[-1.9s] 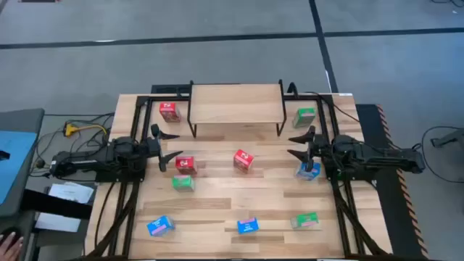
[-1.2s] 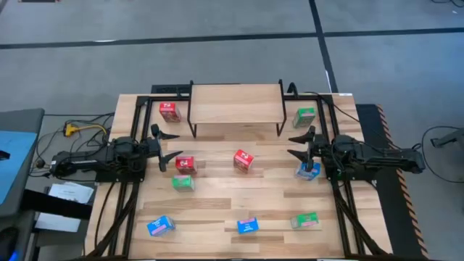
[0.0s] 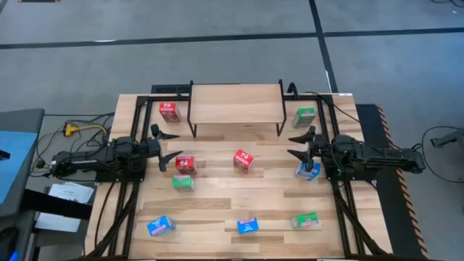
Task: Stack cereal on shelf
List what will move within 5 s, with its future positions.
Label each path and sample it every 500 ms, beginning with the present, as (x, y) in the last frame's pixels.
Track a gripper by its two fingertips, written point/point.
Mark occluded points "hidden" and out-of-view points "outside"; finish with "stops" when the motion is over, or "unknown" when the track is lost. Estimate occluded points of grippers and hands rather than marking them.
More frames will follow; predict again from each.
robot's right gripper: (287, 150)/(288, 139) (287, 150)/(288, 139) (287, 150)/(288, 139) (287, 150)/(288, 139) (287, 150)/(288, 139) (288, 149)/(289, 138) (288, 148)/(289, 138) (288, 146)/(289, 138) (288, 146)/(289, 139) (288, 147)/(289, 138) (300, 144)/(298, 133)

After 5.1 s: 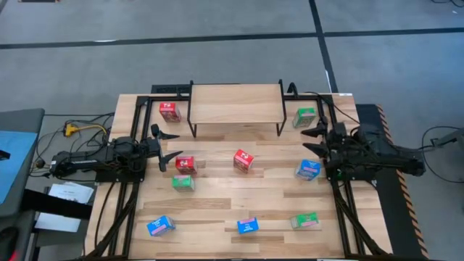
robot's left gripper: (180, 137)/(183, 151) (180, 137)/(183, 151) (180, 137)/(183, 151) (180, 137)/(183, 151) (180, 137)/(183, 151) (180, 137)/(183, 151) (181, 141)/(183, 152) (180, 138)/(181, 148) (182, 147)/(179, 156) (180, 139)/(177, 145) (173, 131)/(168, 139)
robot's right gripper: (303, 144)/(301, 132) (306, 138)/(305, 124) (316, 130)/(313, 116) (314, 126)/(313, 112) (325, 116)/(322, 102) (311, 115)/(309, 102) (306, 114)/(304, 101) stops

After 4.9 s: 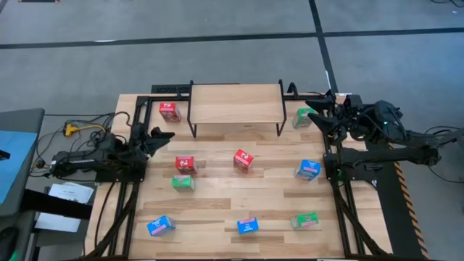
red cereal box: (186, 165) (186, 165) (186, 165) (186, 165) (186, 165) (186, 165) (186, 165) (187, 165) (191, 161) (194, 157) (200, 135)
robot's left gripper: (175, 134)/(170, 141) (174, 124)/(171, 134) (176, 126)/(178, 137) (179, 137)/(182, 150) (185, 146)/(186, 160) (185, 151)/(186, 165) (186, 154)/(187, 168) (186, 155)/(187, 168) (186, 159)/(187, 167) (190, 158)/(190, 166) (197, 130)/(198, 140)

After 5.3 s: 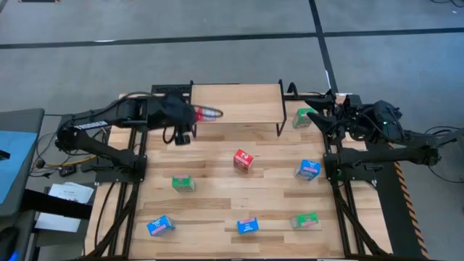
red cereal box: (204, 115) (203, 87) (207, 86) (205, 87) (203, 87) (204, 89) (204, 89) (204, 89) (204, 90) stops
robot's left gripper: (196, 109)/(197, 118) (194, 81)/(197, 90) (201, 80)/(204, 89) (202, 85)/(204, 94) (197, 80)/(200, 89) (200, 82)/(201, 91) (199, 82)/(201, 90) (199, 82)/(201, 90) (199, 81)/(202, 91) stops
robot's right gripper: (306, 113)/(304, 100) (303, 114)/(302, 102) (297, 116)/(297, 104) (290, 120)/(290, 108) stops

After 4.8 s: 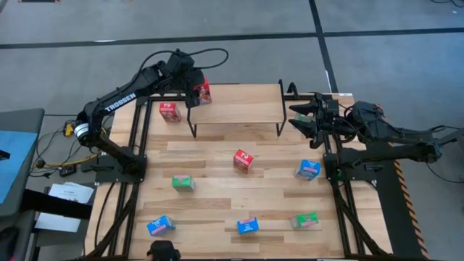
robot's left gripper: (198, 77)/(200, 88) (198, 79)/(201, 90) (193, 73)/(197, 84) (190, 97)/(193, 107) (196, 107)/(198, 117) (194, 98)/(197, 108) (193, 102)/(196, 112) (194, 94)/(197, 104) (197, 98)/(200, 108) (205, 100)/(207, 110) (207, 97)/(210, 107)

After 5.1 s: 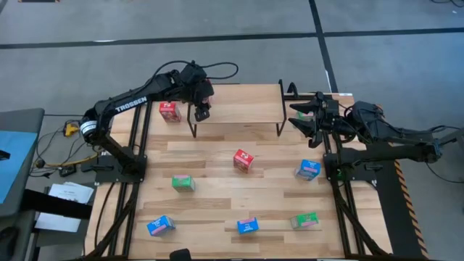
robot's left gripper: (208, 96)/(211, 106) (208, 93)/(211, 103) (206, 98)/(209, 108) (205, 101)/(207, 111) (204, 98)/(207, 108) (206, 96)/(208, 106) (204, 94)/(207, 104) (202, 91)/(205, 102) (206, 96)/(209, 106) (212, 97)/(216, 108) (209, 83)/(213, 95)
robot's right gripper: (288, 118)/(290, 105) (288, 118)/(290, 105) (288, 118)/(290, 105) (288, 118)/(290, 105) (288, 118)/(290, 105) (288, 118)/(290, 105) (288, 118)/(290, 105) (288, 118)/(290, 105) (288, 118)/(290, 104) (292, 100)/(298, 88) (296, 88)/(306, 78)

